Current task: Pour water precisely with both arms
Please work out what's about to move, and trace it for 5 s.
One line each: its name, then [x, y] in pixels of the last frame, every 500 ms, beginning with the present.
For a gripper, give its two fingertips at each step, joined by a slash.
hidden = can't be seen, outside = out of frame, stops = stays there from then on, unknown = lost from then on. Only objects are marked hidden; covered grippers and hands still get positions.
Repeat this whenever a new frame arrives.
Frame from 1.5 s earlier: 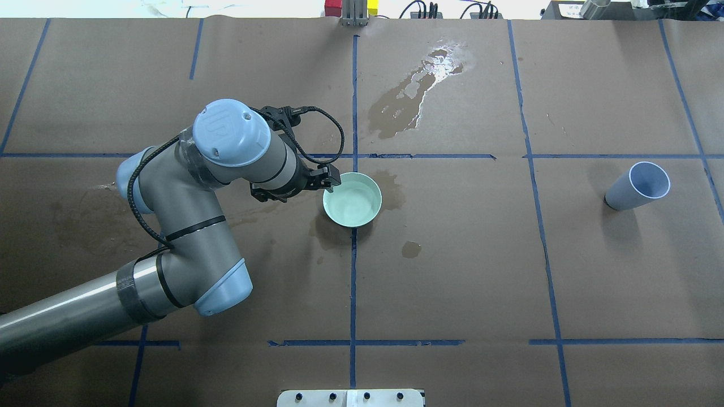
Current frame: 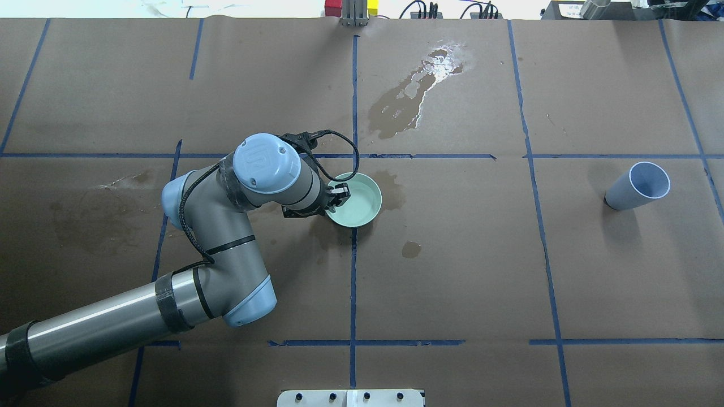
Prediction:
light green bowl: [352, 200] [346, 189] [306, 164] [243, 145] [73, 141] [26, 166] [36, 168] [68, 182] [77, 186] stops
robot's left gripper: [327, 210]/[328, 210] [325, 200]/[326, 199] [272, 168]/[273, 168] [162, 142]/[163, 142] [43, 144]/[44, 144] outside [12, 171]/[13, 171] [45, 184]/[46, 184] [45, 187]/[52, 186] [33, 186]/[61, 183] [1, 171]/[35, 175]

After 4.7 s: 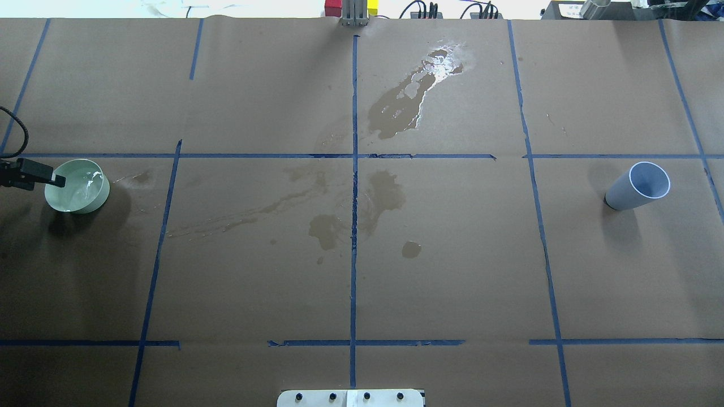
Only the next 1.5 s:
robot's left gripper: [27, 184]/[59, 183] outside/[9, 165] outside outside

